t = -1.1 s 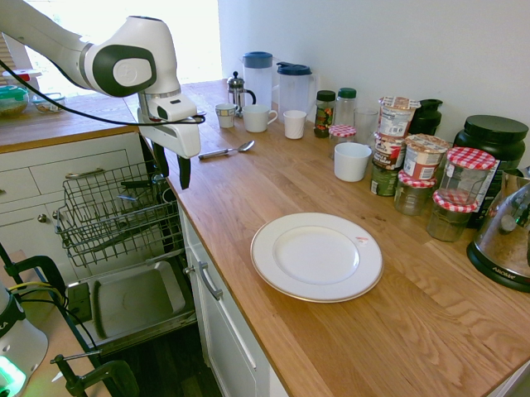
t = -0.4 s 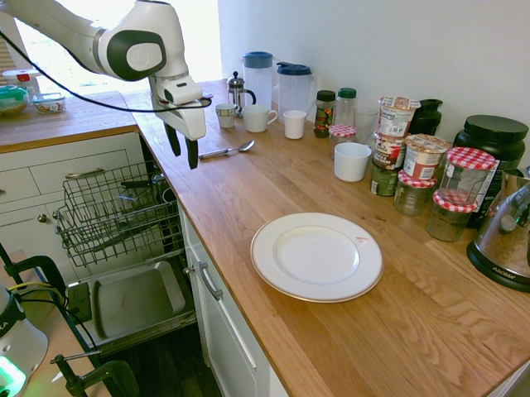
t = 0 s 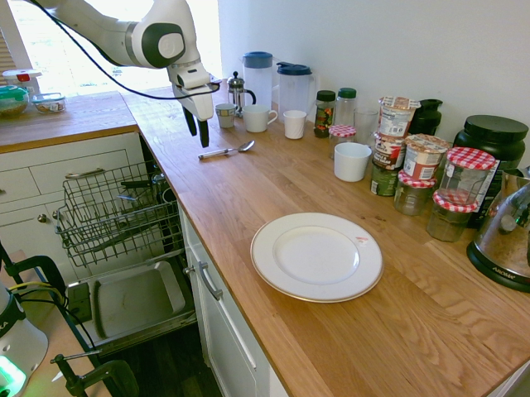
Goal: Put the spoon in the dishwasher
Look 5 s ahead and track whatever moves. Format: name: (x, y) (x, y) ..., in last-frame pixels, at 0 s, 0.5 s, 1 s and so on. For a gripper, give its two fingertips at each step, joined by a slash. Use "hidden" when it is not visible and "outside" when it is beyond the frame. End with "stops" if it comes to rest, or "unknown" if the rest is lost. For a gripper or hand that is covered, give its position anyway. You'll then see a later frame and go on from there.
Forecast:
metal spoon: (228, 151) (228, 151) (228, 151) (228, 151) (228, 151) (228, 151) (227, 149) (191, 122) (126, 141) (94, 179) (93, 194)
gripper: (206, 146)/(195, 135) (227, 146)/(217, 137) (235, 154)/(226, 145) (236, 156)/(226, 147) (234, 155)/(226, 148) (232, 154)/(228, 149) (230, 149)/(229, 148) (196, 120)/(196, 120) (130, 141)/(130, 141) (96, 181)/(96, 180) (95, 189)/(95, 188)

